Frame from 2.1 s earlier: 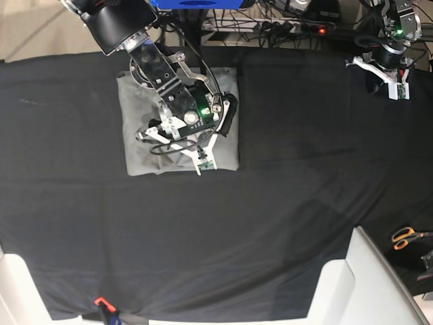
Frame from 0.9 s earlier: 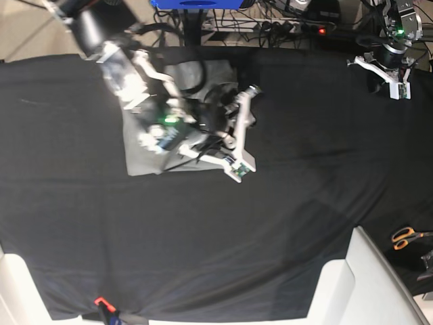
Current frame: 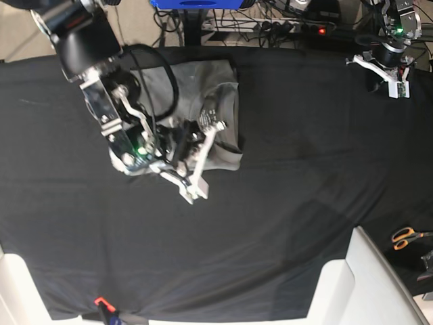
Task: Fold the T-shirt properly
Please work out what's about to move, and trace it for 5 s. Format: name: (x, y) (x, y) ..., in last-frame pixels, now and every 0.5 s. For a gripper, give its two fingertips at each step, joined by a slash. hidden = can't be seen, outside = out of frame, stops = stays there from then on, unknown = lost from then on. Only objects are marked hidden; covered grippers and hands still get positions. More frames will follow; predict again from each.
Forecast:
grey T-shirt: (180, 118) (180, 118) (180, 118) (180, 120) (179, 121) (179, 122) (190, 121) (205, 124) (218, 131) (216, 142) (214, 145)
robot's left gripper: (372, 89)/(372, 89) (368, 90)/(368, 90) (348, 100)/(332, 97) (279, 130)/(249, 118) (248, 120)/(220, 110) (213, 127)/(187, 119) (210, 122)/(207, 122) (228, 130)/(226, 128) (242, 151)/(242, 148) (209, 163)/(210, 159) (217, 174)/(217, 170)
robot's right gripper: (208, 152)/(207, 153) (219, 168)/(218, 168) (157, 162)/(157, 162) (118, 113)/(117, 113) (90, 121)/(90, 121) (69, 119)/(69, 119) (59, 122)/(58, 122) (58, 121)/(57, 121) (61, 120)/(61, 120) (62, 120)/(61, 120) (66, 123)/(65, 122)

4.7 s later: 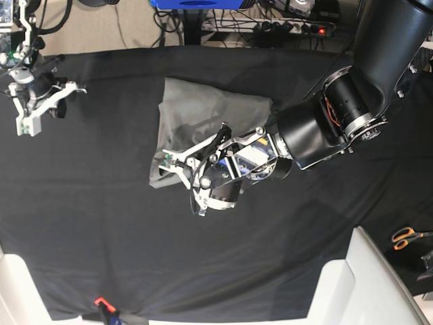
robot's left gripper: (207, 163)/(208, 159) (217, 172)/(217, 168) (217, 177)/(218, 166) (222, 231)/(224, 201) (240, 168)/(240, 168) (238, 114)/(238, 114) (261, 127)/(261, 127) (364, 87)/(364, 87) (372, 79)/(372, 79) (371, 76)/(371, 76) (370, 75)/(370, 75)
robot's right gripper: (61, 120)/(61, 120) (65, 128)/(65, 128) (65, 126)/(65, 126) (66, 126)/(65, 126) (109, 116)/(109, 116) (107, 115)/(107, 115) (110, 111)/(110, 111) (179, 123)/(179, 124) (198, 115)/(198, 115) (168, 117)/(168, 117) (200, 166)/(200, 166)

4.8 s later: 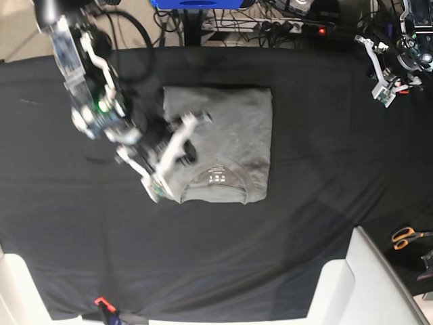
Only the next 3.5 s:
robot's left gripper: (370, 76)/(370, 76) (371, 76)/(371, 76) (370, 76)/(370, 76) (370, 77)/(370, 77) (367, 77)/(367, 77) (332, 13)/(332, 13) outside (273, 10)/(273, 10)
robot's right gripper: (196, 163)/(195, 163) (189, 165)/(188, 166) (179, 171)/(179, 171) (199, 129)/(198, 129) (192, 134)/(191, 134) (132, 42)/(132, 42) (123, 3)/(122, 3) (108, 3)/(108, 3)

